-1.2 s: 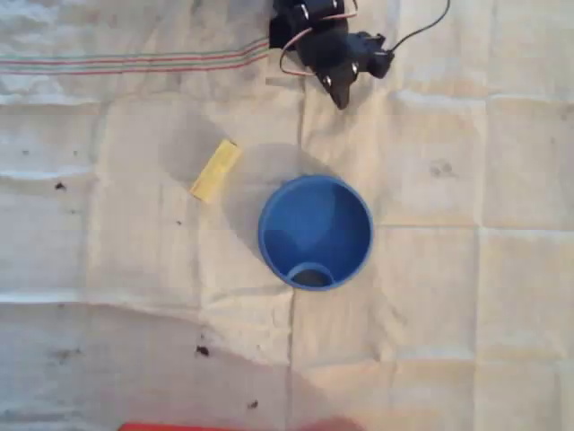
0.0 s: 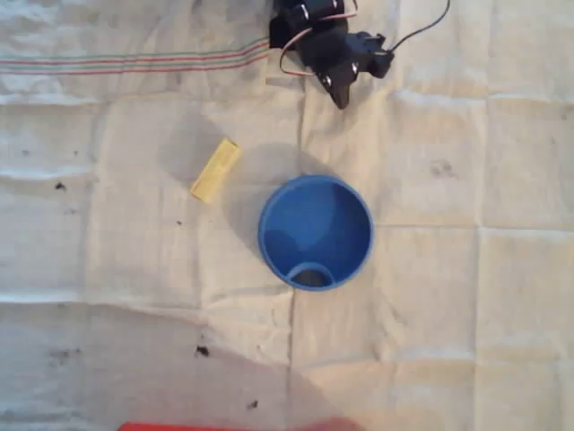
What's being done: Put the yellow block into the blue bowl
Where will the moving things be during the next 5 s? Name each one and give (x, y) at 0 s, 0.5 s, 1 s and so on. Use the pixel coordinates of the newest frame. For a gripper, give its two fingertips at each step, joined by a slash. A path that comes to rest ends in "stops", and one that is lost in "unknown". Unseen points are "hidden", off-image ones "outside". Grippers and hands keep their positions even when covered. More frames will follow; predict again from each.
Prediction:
gripper: (338, 105)/(338, 105) (351, 111)/(352, 112) (364, 126)/(364, 126) (310, 153)/(310, 153) (230, 143)/(231, 143) (210, 152)/(219, 158) (198, 155)/(229, 177) (198, 162)/(227, 184) (201, 161)/(230, 182) (206, 170)/(235, 190) (217, 175)/(224, 179)

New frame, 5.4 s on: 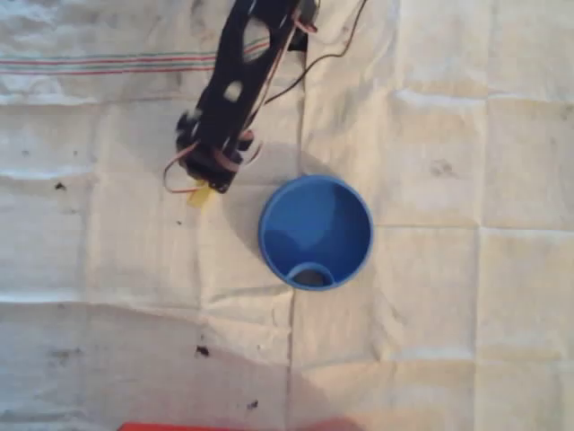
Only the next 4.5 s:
yellow block: (213, 175) (272, 197) (303, 215) (314, 221) stops
gripper: (205, 184)/(212, 189) (248, 203)/(255, 207) (303, 219)/(311, 222) (302, 207)/(333, 223) (300, 184)/(300, 184) (315, 126)/(315, 126) (333, 90)/(333, 90) (336, 99)/(336, 99) (335, 111)/(335, 111) (329, 108)/(329, 108)

